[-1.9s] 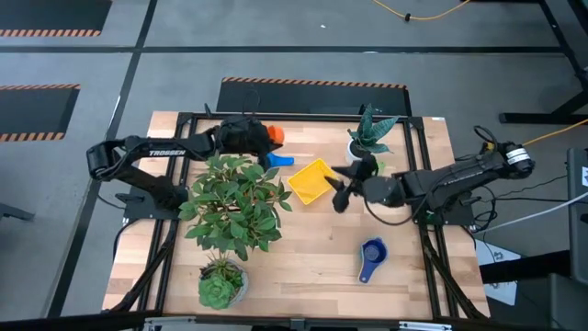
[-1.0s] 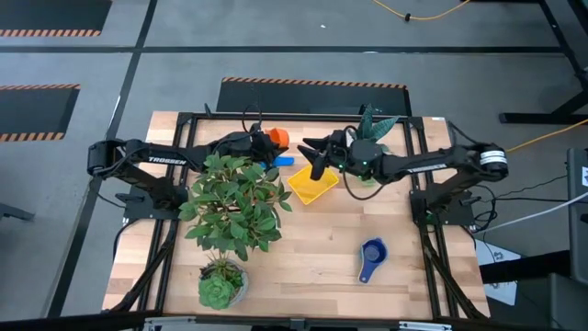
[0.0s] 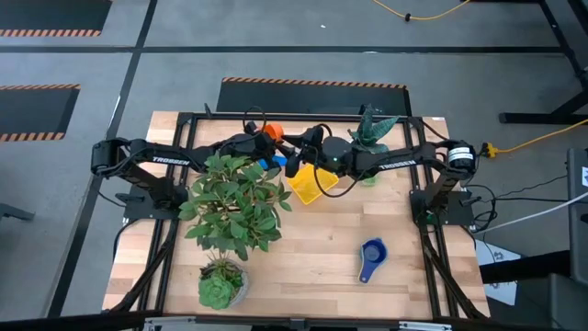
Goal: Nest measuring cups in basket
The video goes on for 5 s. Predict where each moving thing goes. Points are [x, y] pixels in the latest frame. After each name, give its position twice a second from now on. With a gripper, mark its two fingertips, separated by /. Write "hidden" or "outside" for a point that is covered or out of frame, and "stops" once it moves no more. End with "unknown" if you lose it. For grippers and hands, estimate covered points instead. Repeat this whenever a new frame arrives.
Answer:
orange measuring cup: [270, 133] [272, 136] [272, 136] [273, 136] [273, 136] [273, 135] [273, 131] [276, 128] [280, 124] [299, 131] [328, 146]
robot's left gripper: [284, 140]/[284, 140] [286, 147]/[286, 148] [285, 148]/[286, 148] [286, 148]/[286, 149] [286, 148]/[286, 148] [285, 144]/[285, 146] [284, 142]/[286, 147] [283, 141]/[286, 147] [283, 142]/[286, 147] [286, 147]/[288, 153] [286, 147]/[288, 153]
robot's right gripper: [276, 144]/[282, 137] [278, 146]/[285, 139] [279, 147]/[285, 141] [281, 145]/[284, 143] [282, 144]/[282, 144] [282, 143]/[283, 143] [284, 140]/[284, 140] [285, 138]/[285, 138] [289, 135]/[289, 135] [308, 125]/[308, 125] [344, 152]/[344, 152]

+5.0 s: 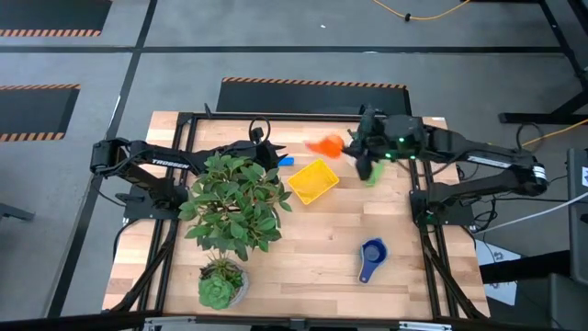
orange measuring cup: [328, 146] [351, 201] [373, 255] [379, 266] [378, 265] [373, 259] [370, 257] [369, 258] [374, 254] stops
robot's right gripper: [344, 152]/[344, 152] [373, 209]/[373, 209] [387, 249]/[387, 249] [388, 252]/[388, 252] [384, 250]/[384, 250] [382, 247]/[382, 247] [379, 245]/[379, 244] [379, 245]/[379, 244] [384, 245]/[384, 244] [384, 238]/[384, 237] [371, 221]/[371, 219]

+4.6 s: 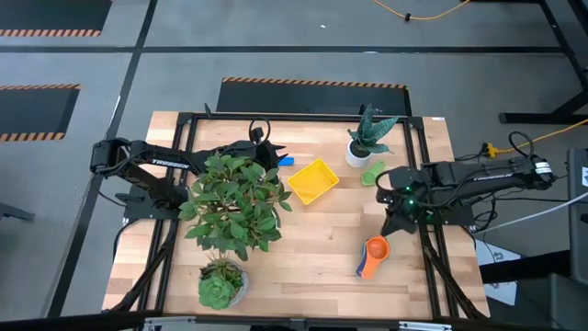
robot's left gripper: [286, 147]/[288, 153] [285, 144]/[288, 151] [273, 124]/[281, 132] [269, 118]/[278, 126] [273, 122]/[281, 131] [273, 121]/[283, 135] [267, 137]/[274, 153] [264, 143]/[270, 158] [264, 151]/[269, 166] stops
robot's right gripper: [382, 235]/[382, 234] [370, 218]/[370, 217] stops

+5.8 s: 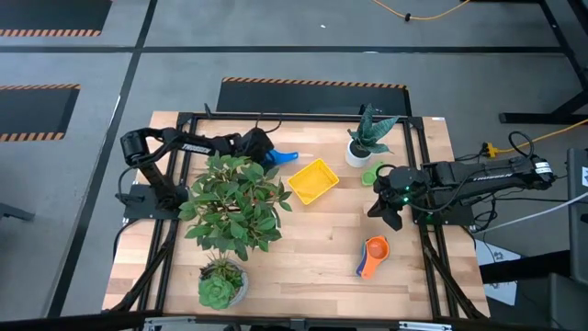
light blue measuring cup: [277, 157] [301, 153] [307, 161] [307, 169] [308, 175] stops
robot's left gripper: [269, 152]/[276, 164] [294, 148]/[298, 160] [299, 159]/[300, 168] [301, 167]/[301, 177] stops
robot's right gripper: [369, 216]/[369, 214] [360, 213]/[360, 211] [353, 205]/[352, 203] [343, 181]/[343, 179] [333, 178]/[333, 175] [327, 170]/[328, 167] [326, 169]/[326, 165] [325, 173]/[326, 161] [325, 177]/[324, 165] [323, 178]/[322, 173] [324, 180]/[324, 180]

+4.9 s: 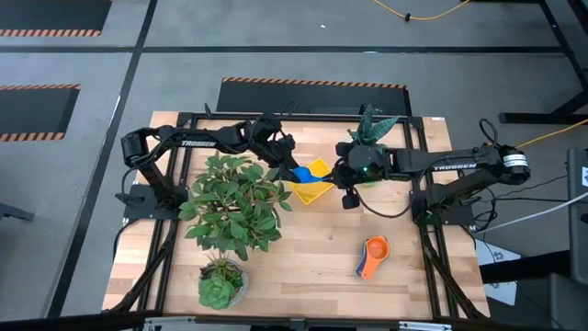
light blue measuring cup: [308, 176] [322, 180] [327, 196] [332, 213] [336, 230] stops
robot's left gripper: [302, 171]/[300, 181] [302, 169]/[301, 180] [304, 168]/[304, 179] [304, 169]/[304, 180] [304, 169]/[304, 180] [304, 169]/[304, 180] [304, 169]/[304, 180] [304, 169]/[304, 180] [304, 163]/[306, 175] [299, 147]/[305, 160] [299, 147]/[305, 159]
robot's right gripper: [324, 178]/[324, 178] [338, 185]/[338, 185] [358, 206]/[358, 206] [347, 222]/[347, 222] [347, 228]/[347, 228] [347, 227]/[347, 227] [348, 227]/[348, 227] [348, 227]/[349, 227] [348, 227]/[348, 227] [348, 228]/[350, 224] [359, 232]/[362, 227]

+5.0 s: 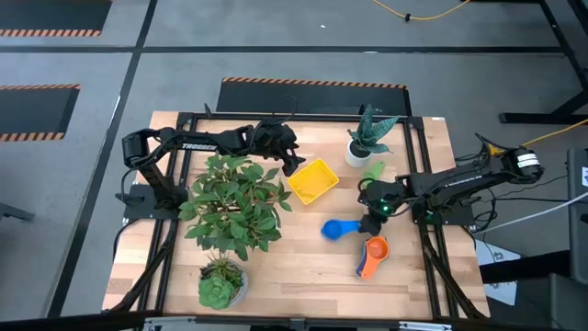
light blue measuring cup: [339, 228] [339, 231] [338, 232] [338, 232] [338, 232] [339, 232] [339, 233] [338, 234] [344, 242] [354, 248] [365, 253]
robot's left gripper: [299, 147]/[305, 159] [299, 147]/[305, 159] [304, 149]/[307, 163] [273, 152]/[276, 170] [255, 172]/[256, 190] stops
robot's right gripper: [359, 232]/[362, 227] [372, 233]/[375, 228] [357, 213]/[359, 206] [336, 213]/[336, 205] [329, 220]/[327, 211] [330, 226]/[328, 217] [329, 227]/[327, 219] [331, 223]/[331, 222] [336, 225]/[336, 224] [360, 239]/[361, 238] [385, 246]/[386, 246]

